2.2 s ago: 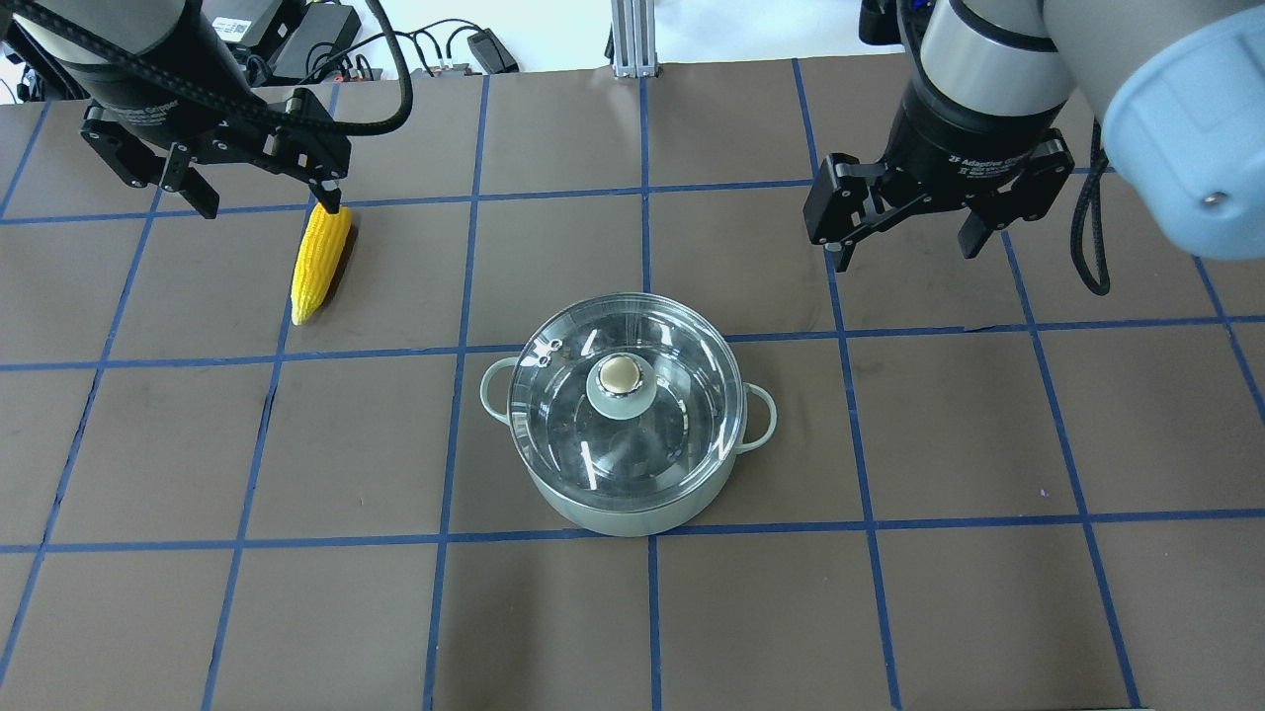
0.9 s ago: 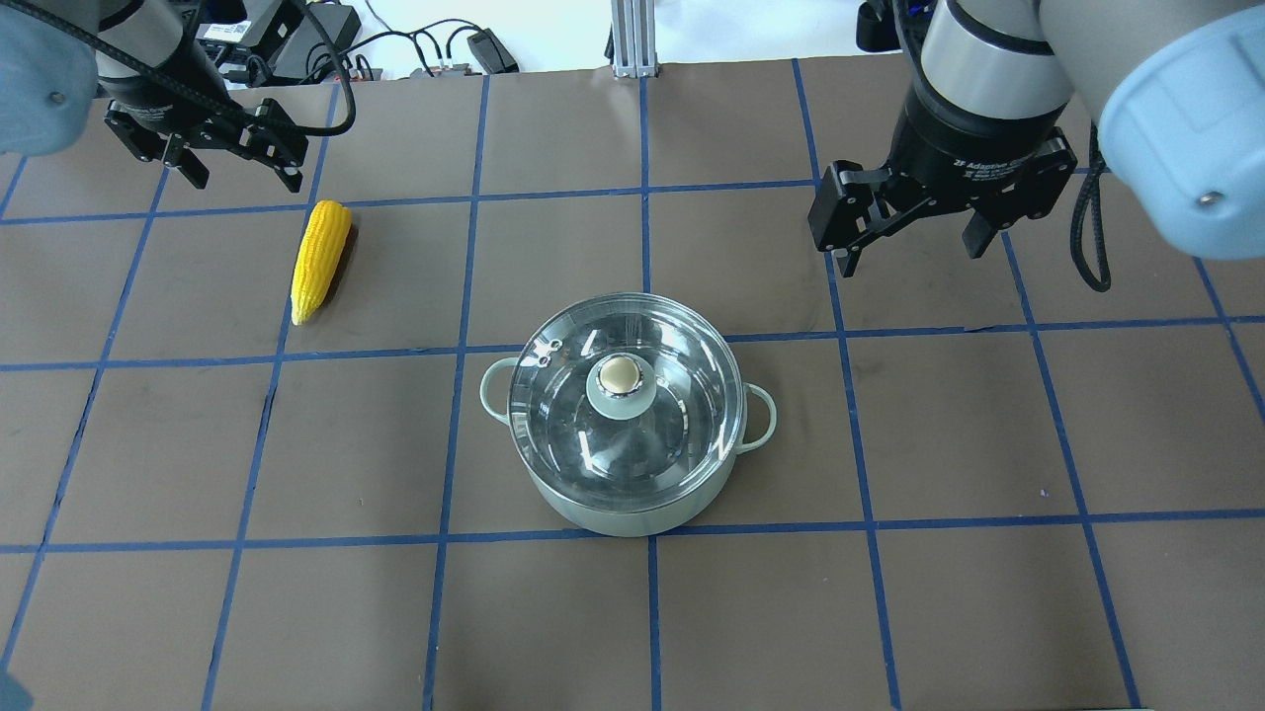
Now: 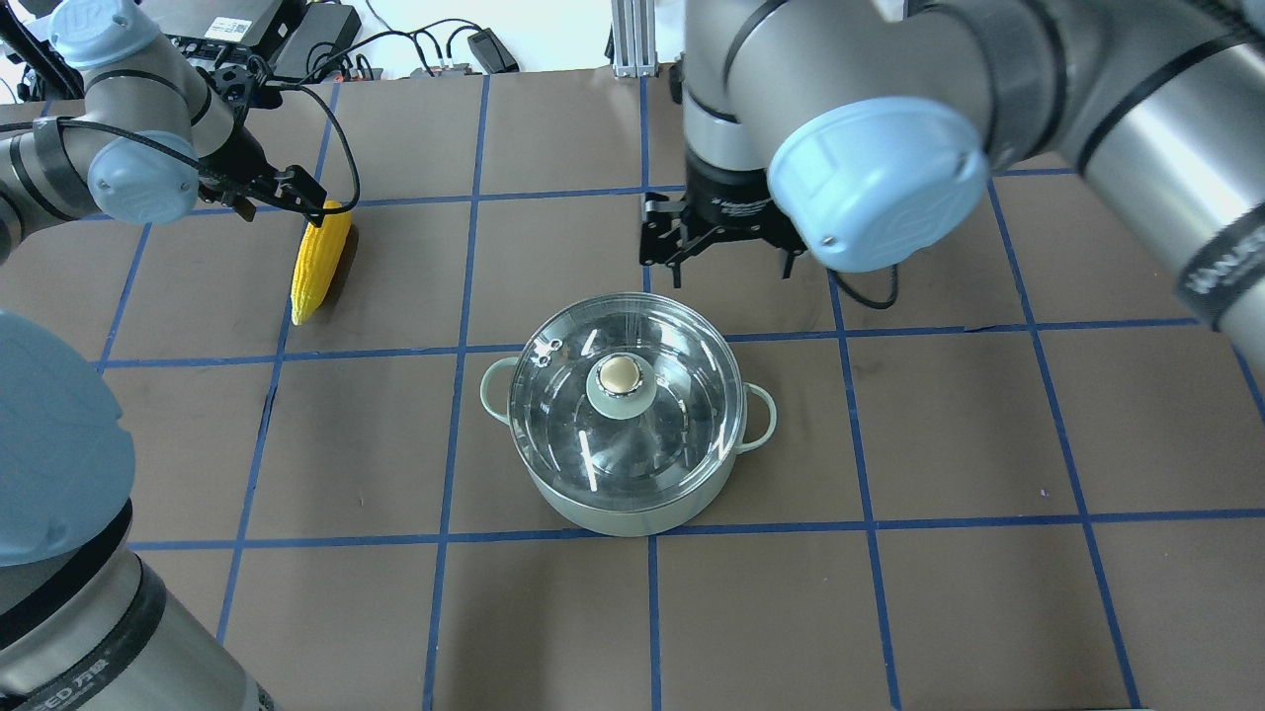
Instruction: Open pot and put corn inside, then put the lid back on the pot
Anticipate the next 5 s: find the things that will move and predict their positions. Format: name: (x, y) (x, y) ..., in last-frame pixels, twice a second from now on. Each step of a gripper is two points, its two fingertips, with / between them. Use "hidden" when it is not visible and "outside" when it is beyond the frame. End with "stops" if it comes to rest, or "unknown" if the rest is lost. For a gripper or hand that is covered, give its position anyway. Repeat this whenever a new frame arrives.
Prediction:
yellow corn cob: (320, 261) (320, 261) (320, 260) (324, 253) (329, 245) (337, 237) (409, 243) (500, 260) (588, 344) (593, 392) (599, 403)
glass pot lid: (627, 401) (627, 401) (627, 401) (627, 399) (628, 397) (630, 389) (720, 328) (853, 261) (896, 251) stops
robot's left gripper: (263, 217)/(325, 222) (286, 239)/(344, 242) (305, 256)/(347, 258) (312, 259)/(338, 259) (313, 243)/(341, 241) (337, 224)/(362, 222) (379, 215)/(407, 212) (488, 240)/(518, 237) (578, 319)/(609, 318) (584, 375)/(614, 375) (589, 380)/(619, 380)
robot's right gripper: (679, 285)/(778, 277) (601, 344)/(692, 338) (589, 374)/(678, 371) (589, 393)/(671, 392) (602, 391)/(652, 390) (605, 379)/(651, 378) (645, 322)/(697, 323) (810, 250)/(868, 251) (878, 236)/(938, 237) stops

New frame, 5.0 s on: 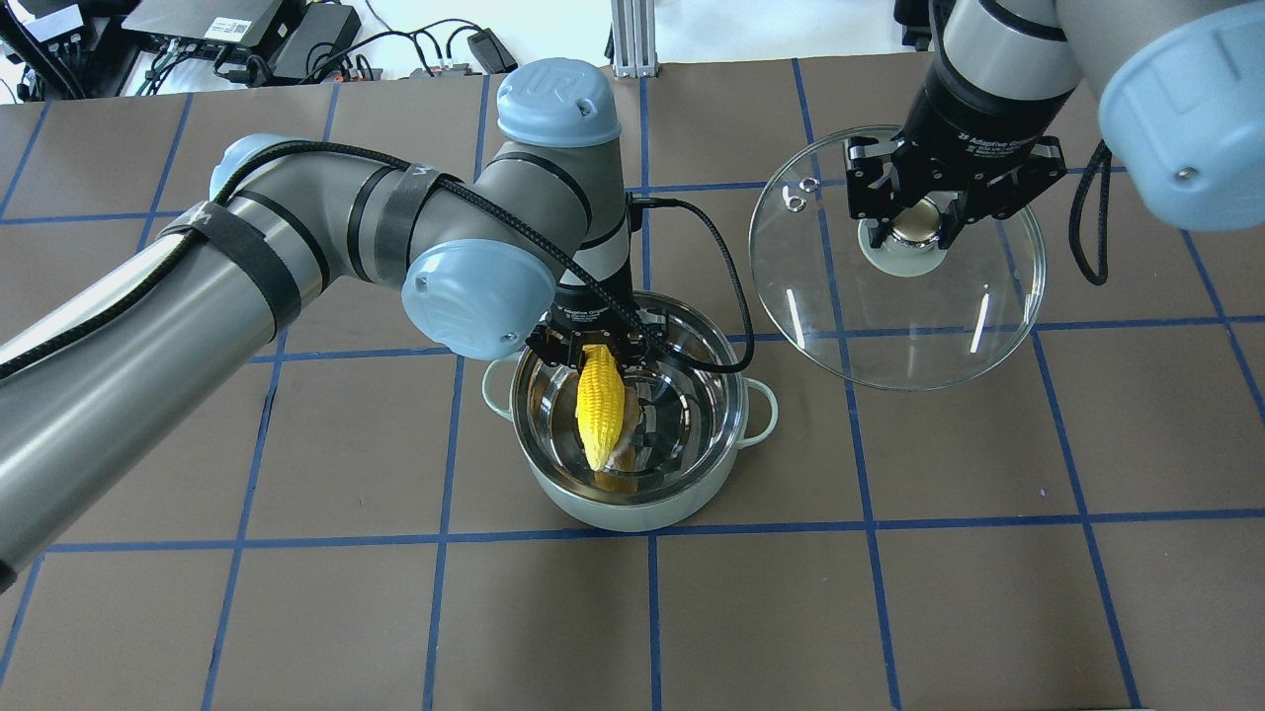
yellow corn cob: (599, 403) (597, 409) (608, 411) (621, 411) (635, 411) stops
glass pot lid: (897, 257) (897, 257) (850, 273) (789, 294) (728, 315) (681, 334) (641, 352) (633, 366) (632, 382) stops
robot's left gripper: (589, 380)/(619, 380) (568, 375)/(640, 374) (545, 354)/(630, 352) (420, 251)/(510, 246) (282, 181)/(378, 176) (190, 167)/(291, 155) (168, 161)/(274, 147) (180, 157)/(285, 142) (253, 163)/(357, 155) (260, 164)/(364, 158) (262, 167)/(365, 161)
robot's right gripper: (879, 242)/(939, 243) (879, 243)/(939, 243) (879, 243)/(938, 243) (869, 252)/(928, 252) (740, 287)/(795, 287) (640, 318)/(690, 321) (618, 336)/(665, 339) (608, 355)/(654, 358) (609, 366)/(655, 368) (601, 372)/(647, 374) (599, 374)/(645, 376)

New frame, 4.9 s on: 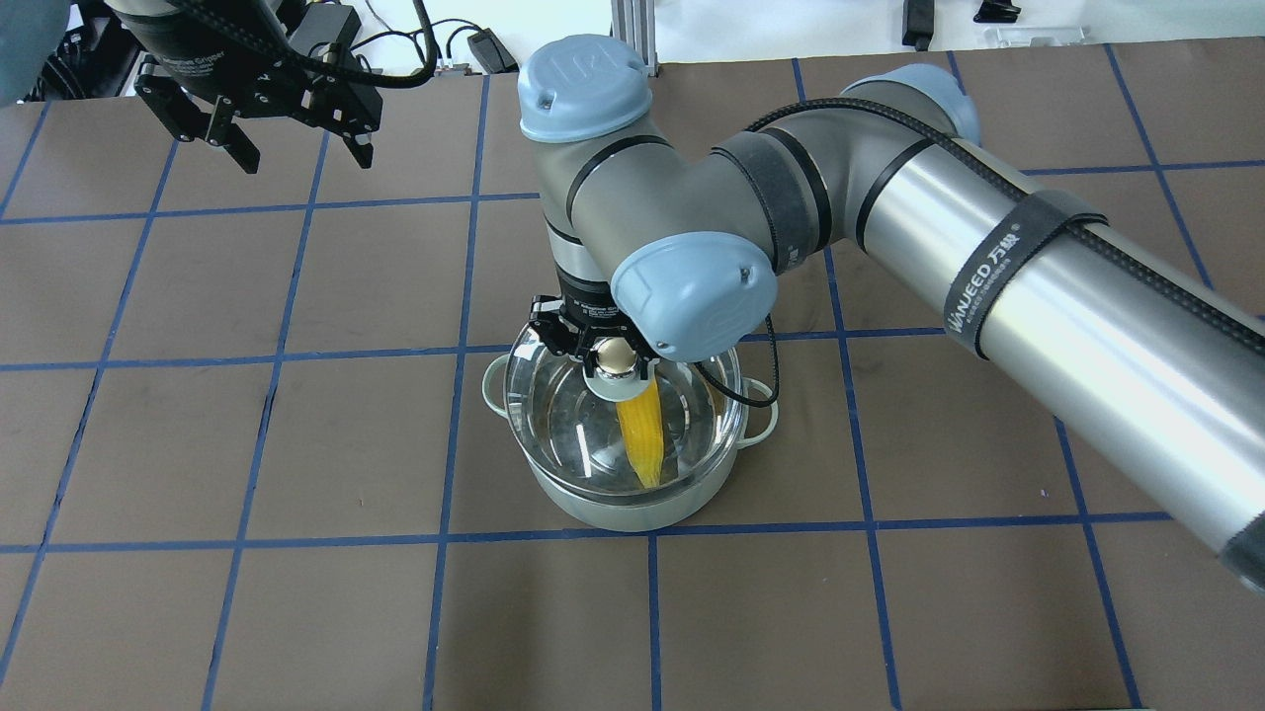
robot's left gripper: (261, 166)/(365, 160) (264, 173)/(367, 168) (267, 175)/(369, 170) (269, 177)/(371, 172) (270, 180)/(372, 174) stops
robot's right gripper: (598, 373)/(645, 376) (601, 378)/(648, 379) (604, 381)/(650, 382) (603, 383)/(649, 385) (603, 383)/(649, 384) (603, 383)/(649, 384) (598, 382)/(654, 384) (602, 363)/(673, 365) (716, 276)/(822, 272) (902, 217)/(1020, 217) (912, 212)/(1032, 212)

